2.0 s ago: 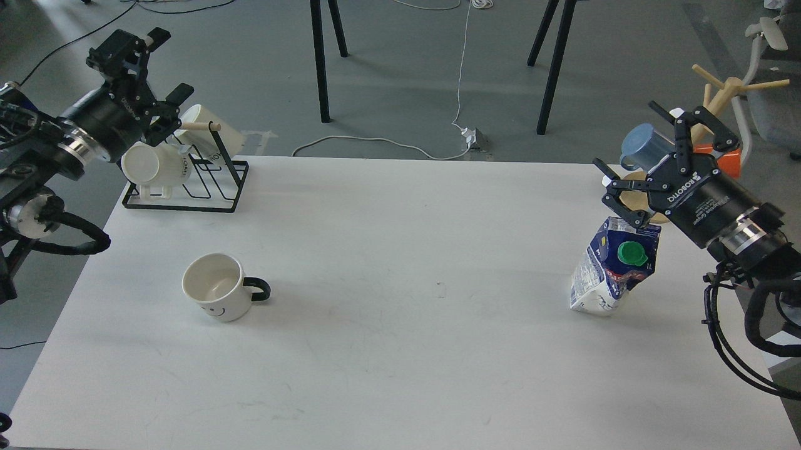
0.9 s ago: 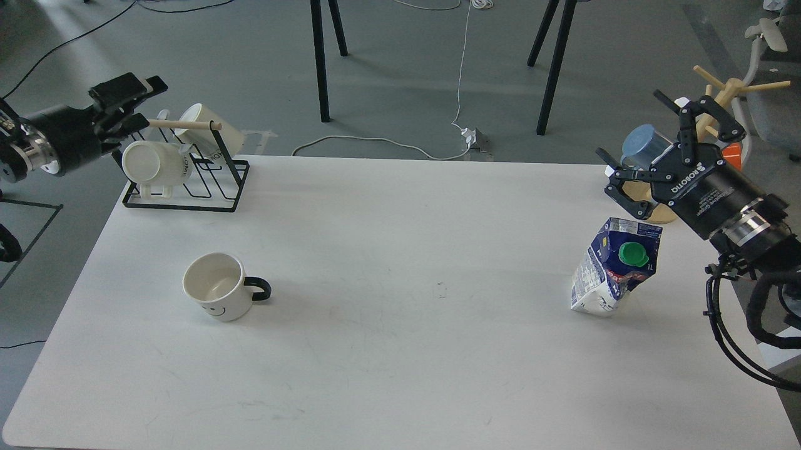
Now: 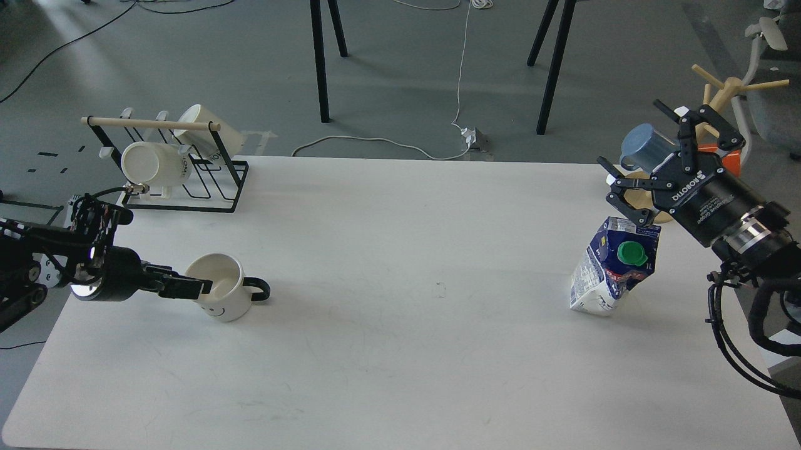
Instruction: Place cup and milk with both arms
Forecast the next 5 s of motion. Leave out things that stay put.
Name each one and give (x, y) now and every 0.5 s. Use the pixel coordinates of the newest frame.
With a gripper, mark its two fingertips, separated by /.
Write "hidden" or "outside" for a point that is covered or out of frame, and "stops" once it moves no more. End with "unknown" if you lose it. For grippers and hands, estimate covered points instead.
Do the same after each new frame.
white mug with black handle: (222, 288) (224, 288) (246, 291) (309, 287) (372, 283) (402, 285) (398, 294) (403, 301) stops
robot's left gripper: (202, 285)/(163, 272) (220, 284)/(198, 278) (214, 283)/(214, 283) (240, 258)/(239, 258) (363, 254)/(362, 253) (386, 268)/(382, 266) (383, 271)/(375, 266) (385, 268)/(360, 253) (301, 150)/(288, 181) (226, 109)/(245, 156) (236, 141)/(253, 186)
robot's right gripper: (652, 105)/(601, 156) (656, 107)/(604, 158) (666, 106)/(613, 158) (667, 104)/(614, 155) (671, 99)/(617, 150) (674, 101)/(620, 152) (673, 103)/(619, 153) (672, 105)/(619, 155) outside/(797, 110) outside/(751, 370) (648, 336)/(599, 361)

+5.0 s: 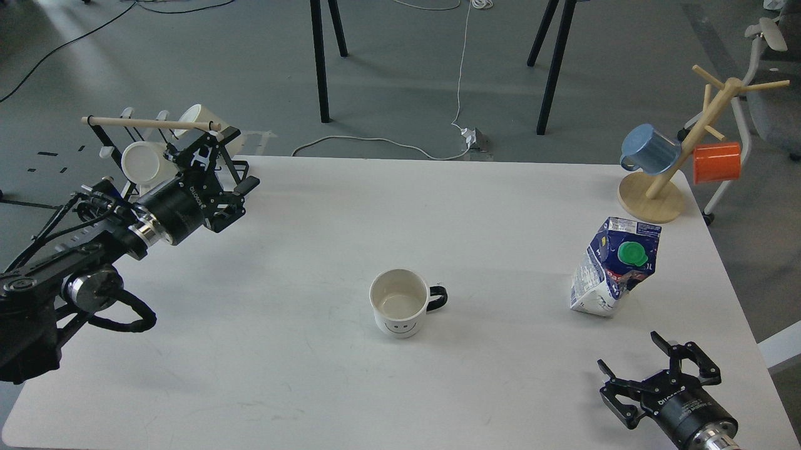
blue and white milk carton with green cap: (613, 266) (613, 266) (613, 266) (609, 265) (564, 258) (504, 263) (496, 273) (492, 282) stops
robot's left gripper: (236, 140)/(253, 185) (233, 165)/(249, 209) (232, 179)/(248, 222) (230, 181)/(246, 224) (232, 184)/(247, 226) stops
robot's right gripper: (651, 336)/(602, 362) (647, 301)/(595, 319) (630, 278)/(579, 292) (607, 273)/(593, 277) (564, 265)/(553, 268) (501, 270)/(491, 275) (500, 279)/(487, 285) (497, 285)/(480, 295) (516, 281)/(471, 306) (531, 294)/(484, 320) (610, 329)/(563, 359)

